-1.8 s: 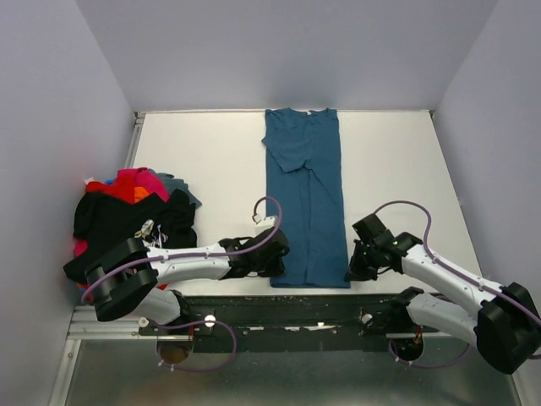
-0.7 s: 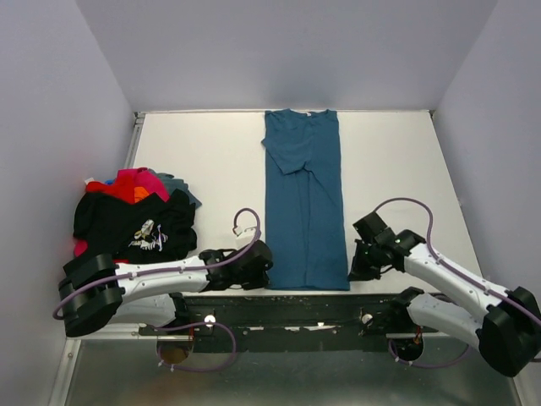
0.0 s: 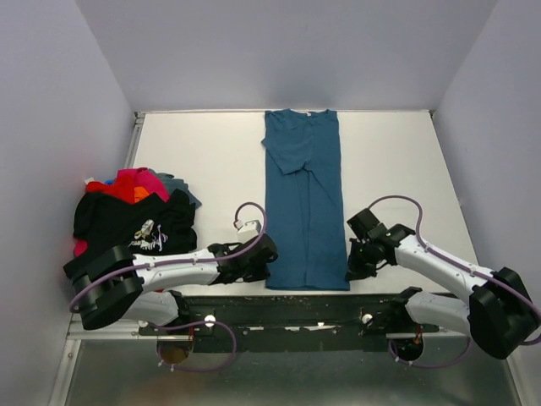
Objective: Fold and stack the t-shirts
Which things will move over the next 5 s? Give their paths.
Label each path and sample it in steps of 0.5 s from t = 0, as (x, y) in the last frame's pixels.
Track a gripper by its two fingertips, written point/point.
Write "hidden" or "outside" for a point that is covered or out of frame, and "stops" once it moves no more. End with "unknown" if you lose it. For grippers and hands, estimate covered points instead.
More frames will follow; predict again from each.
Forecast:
teal t-shirt: (305, 200) (305, 200) (305, 200) (305, 200) (304, 186) (303, 174) (304, 169) (304, 166) stops
robot's left gripper: (268, 274)/(268, 274) (265, 276)/(265, 276) (265, 284)/(270, 284) (270, 285)/(270, 285) (268, 251)/(268, 251) (268, 200)/(268, 200) (270, 183)/(270, 183) (268, 172)/(268, 172) (263, 169)/(276, 163) (264, 193)/(273, 190) (266, 213)/(271, 211)
robot's right gripper: (347, 278)/(347, 278) (345, 273)/(349, 274) (348, 283)/(351, 284) (348, 284)/(348, 284) (343, 250)/(343, 250) (346, 202)/(346, 202) (341, 184)/(341, 184) (342, 172)/(342, 172) (338, 163)/(349, 170) (347, 200)/(353, 204) (343, 216)/(345, 218)

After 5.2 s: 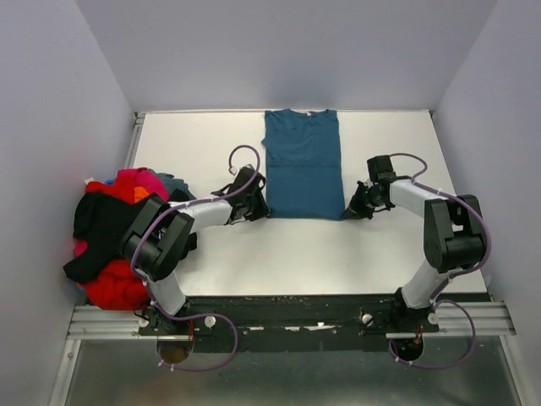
teal t-shirt: (304, 164) (304, 164) (304, 164) (304, 165) (305, 178) (304, 175) (303, 168) (303, 162) stops
robot's left gripper: (267, 214)/(270, 213) (259, 216)/(267, 213) (265, 215)/(273, 213) (268, 215)/(268, 215) (267, 216)/(267, 216) (259, 195)/(259, 195) (257, 142)/(257, 142) (264, 134)/(264, 134) (256, 142)/(272, 131) (262, 149)/(272, 143) (267, 145)/(274, 141)
robot's right gripper: (344, 217)/(344, 217) (345, 215)/(345, 215) (345, 215)/(345, 215) (347, 213)/(347, 213) (353, 222)/(353, 222) (354, 196)/(354, 196) (342, 149)/(342, 149) (343, 137)/(343, 137) (336, 133)/(348, 145) (339, 140)/(344, 145) (334, 144)/(342, 151)

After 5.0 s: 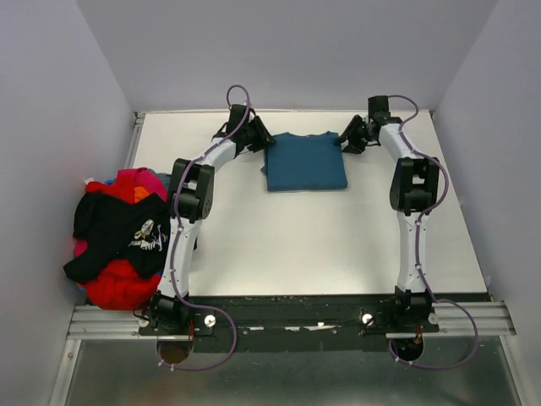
teal t-shirt: (304, 162) (304, 162) (304, 162) (303, 162) (303, 163) (303, 163) (303, 163) (310, 174) (349, 207) (383, 229) (405, 237)
robot's left gripper: (267, 145)/(274, 141) (264, 146)/(271, 141) (255, 148)/(269, 141) (269, 144)/(269, 144) (269, 144)/(269, 144) (267, 146)/(267, 146) (266, 146)/(266, 146) (270, 159)/(270, 159) (306, 190)/(306, 190) (344, 209)/(344, 209) (368, 213)/(368, 213)
robot's right gripper: (334, 144)/(342, 151) (333, 146)/(338, 150) (333, 148)/(338, 151) (335, 149)/(342, 155) (341, 163)/(351, 170) (338, 187)/(347, 192) (343, 189)/(344, 190) (356, 195)/(356, 195) (400, 230)/(400, 230) (435, 256)/(435, 256) (459, 269)/(459, 269)

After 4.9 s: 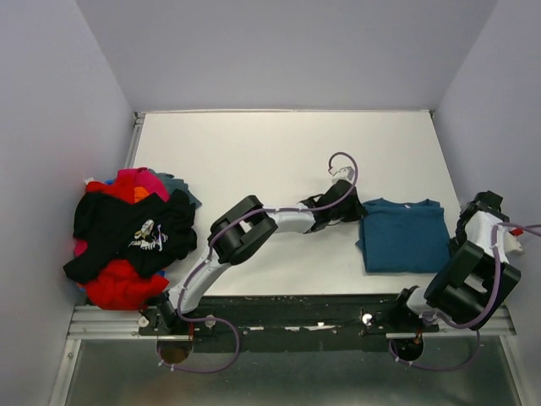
robot's left gripper: (366, 213)/(366, 213) (364, 218)/(378, 216) (355, 203)/(366, 203) (385, 207)/(385, 207) (382, 206)/(382, 206) (374, 208)/(374, 208) (363, 254)/(363, 254) (382, 252)/(382, 252) (377, 272)/(377, 272) (370, 271)/(370, 271) (298, 213)/(316, 220)
robot's right gripper: (456, 267)/(456, 267) (465, 271)/(466, 273) (470, 257)/(470, 257) (450, 270)/(450, 270) (460, 259)/(460, 259) (459, 228)/(459, 228) (448, 219)/(448, 219) (444, 218)/(444, 218) (443, 218)/(443, 218) (441, 209)/(441, 209) (370, 169)/(387, 179)

